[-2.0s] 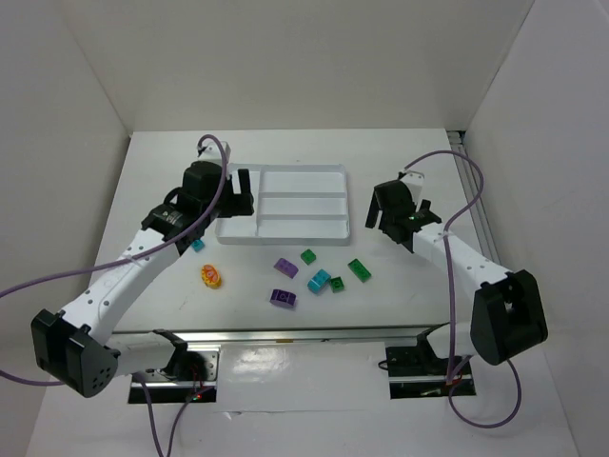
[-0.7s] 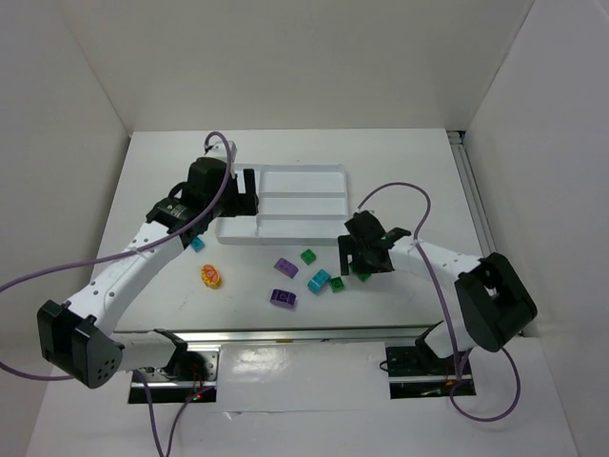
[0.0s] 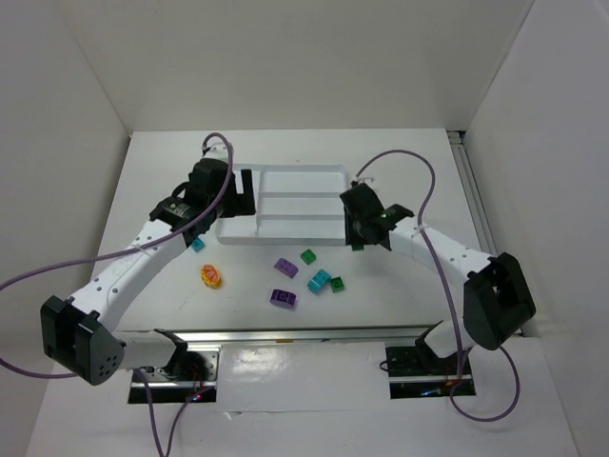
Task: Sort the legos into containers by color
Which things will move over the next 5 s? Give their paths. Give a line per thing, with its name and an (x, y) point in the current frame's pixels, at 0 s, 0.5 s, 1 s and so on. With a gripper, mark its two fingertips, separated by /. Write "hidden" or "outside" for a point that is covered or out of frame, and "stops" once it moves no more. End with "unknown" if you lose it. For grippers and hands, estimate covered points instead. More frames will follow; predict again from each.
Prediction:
long green brick: (357, 241) (325, 202) (322, 222) (316, 229) stops
small green brick: (337, 284) (337, 284) (337, 284) (337, 284) (337, 284) hidden hidden hidden hidden (327, 232) (327, 232)
robot's left gripper: (220, 202)/(252, 200) (223, 213)/(254, 210) (222, 215)/(253, 212) (219, 216)/(250, 211) (221, 218)/(252, 213) (223, 219)/(253, 214) (223, 219)/(253, 214) (221, 220)/(252, 215) (198, 226)/(226, 214) (188, 247)/(214, 232) (184, 250)/(207, 235)
robot's right gripper: (351, 239)/(362, 238) (318, 200)/(328, 199) (315, 222)/(325, 220) (310, 223)/(329, 220) (329, 262)/(352, 258) (321, 293)/(344, 284) (334, 287)/(352, 282) (338, 279)/(349, 276) (321, 221)/(332, 219) (311, 221)/(336, 217) (322, 210)/(349, 208)

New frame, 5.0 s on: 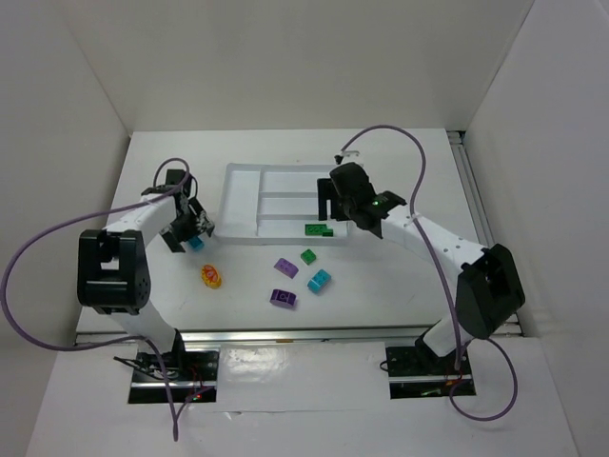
narrow teal brick: (196, 243) (194, 240) (235, 193) (241, 200) (240, 211) stops
wide teal brick: (319, 281) (319, 281) (319, 281) (319, 281) (319, 281) (319, 283) (299, 257) hidden (239, 191) (235, 187) (231, 184)
robot's left gripper: (184, 250)/(207, 235) (189, 243)/(198, 236) (224, 172)/(235, 169) (236, 200)/(247, 199) (226, 204)/(253, 203) (226, 180)/(255, 177) (221, 175)/(251, 172) (182, 173)/(212, 159) (169, 201)/(198, 184) (166, 224)/(194, 208) (191, 272)/(216, 256)
robot's right gripper: (322, 210)/(349, 208) (327, 216)/(354, 214) (332, 223)/(360, 221) (310, 265)/(341, 266) (310, 272)/(339, 277) (313, 276)/(329, 280) (295, 253)/(308, 253) (255, 200)/(266, 199) (229, 180)/(244, 180) (251, 182)/(275, 181) (310, 182)/(338, 183)

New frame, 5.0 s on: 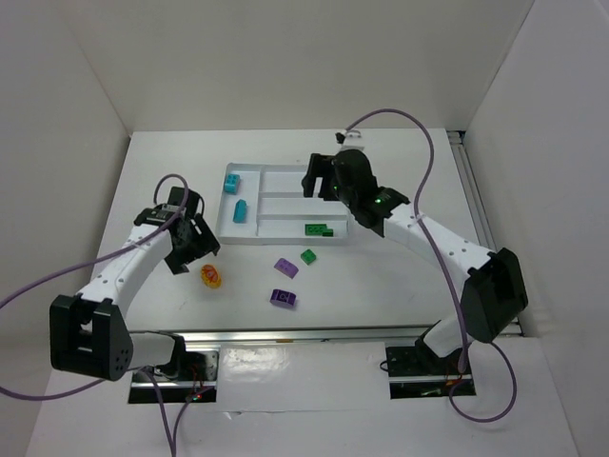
orange-yellow oval brick: (210, 276) (210, 276) (212, 273) (263, 195) (282, 192) (288, 202) stops
dark purple brick: (283, 298) (283, 298) (283, 298) (283, 298) (283, 298) (283, 298) (283, 298) (283, 298) (284, 298) (285, 295) (302, 205)
robot's left gripper: (188, 269)/(213, 254) (201, 280)/(224, 266) (207, 279)/(219, 271) (253, 195)/(269, 191) (278, 192)/(293, 189) (278, 202)/(298, 199) (265, 194)/(292, 190) (209, 168)/(239, 158) (206, 178)/(235, 168) (203, 178)/(233, 168) (196, 178)/(226, 168)
robot's right gripper: (304, 181)/(332, 182) (321, 189)/(349, 192) (326, 194)/(353, 196) (355, 191)/(382, 197) (376, 201)/(404, 209) (377, 206)/(405, 214) (346, 221)/(374, 223) (282, 281)/(308, 266) (271, 305)/(289, 283) (277, 295)/(284, 286) (295, 196)/(307, 193)

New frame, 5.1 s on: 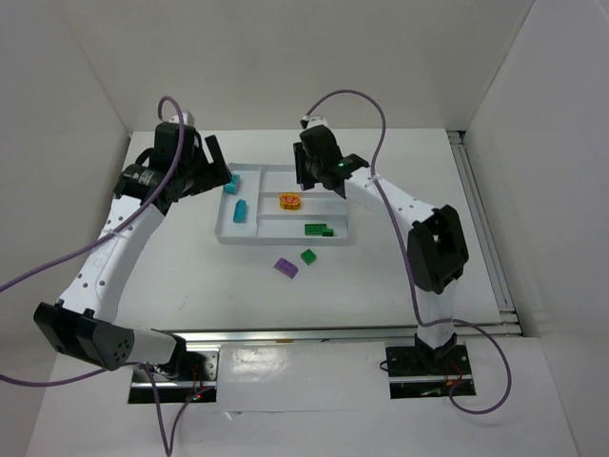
flat light purple brick: (285, 268) (285, 268) (285, 268) (285, 268) (285, 268) hidden hidden hidden (324, 184) stops
robot's left gripper: (200, 184)/(230, 174) (205, 194)/(234, 185) (206, 195)/(235, 186) (204, 194)/(232, 185) (202, 193)/(231, 183) (201, 192)/(230, 183) (201, 192)/(230, 182) (204, 197)/(232, 188) stops
robot's right gripper: (298, 174)/(309, 173) (296, 169)/(306, 168) (288, 165)/(313, 164) (289, 214)/(314, 206) (281, 268)/(299, 253) (283, 274)/(294, 263) (288, 228)/(297, 222) (313, 179)/(323, 179) (312, 174)/(335, 174) (302, 225)/(329, 219) (296, 269)/(322, 258)

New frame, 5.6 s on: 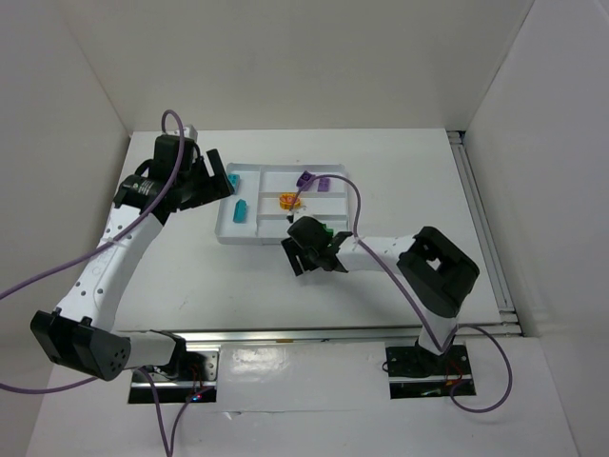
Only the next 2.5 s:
robot's right gripper: (297, 264)/(318, 254) (305, 259)/(315, 254) (285, 224)/(295, 220) (282, 221)/(310, 212) (376, 186)/(409, 197) unknown

